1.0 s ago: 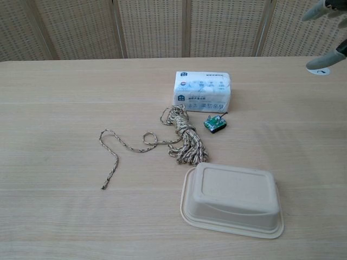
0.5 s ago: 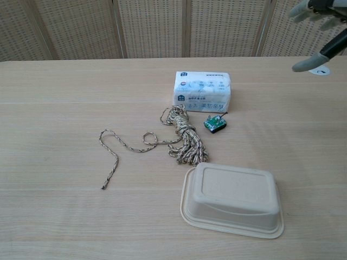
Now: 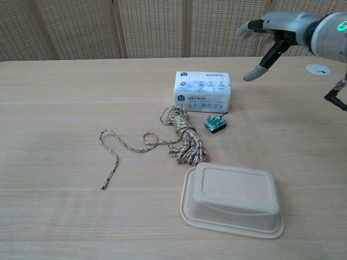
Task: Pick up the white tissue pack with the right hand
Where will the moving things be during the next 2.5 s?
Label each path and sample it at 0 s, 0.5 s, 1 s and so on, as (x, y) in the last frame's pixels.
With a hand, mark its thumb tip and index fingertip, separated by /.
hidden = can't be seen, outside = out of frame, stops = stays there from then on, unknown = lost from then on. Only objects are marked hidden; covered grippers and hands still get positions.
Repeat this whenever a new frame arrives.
white and blue tissue pack: (202, 92) (202, 92) (202, 91) (202, 87) (201, 48) (236, 1)
right five-fingered robot hand: (245, 79)/(236, 35) (222, 94)/(214, 57) (212, 101)/(207, 70) (199, 92)/(203, 66) (198, 54)/(207, 22) outside

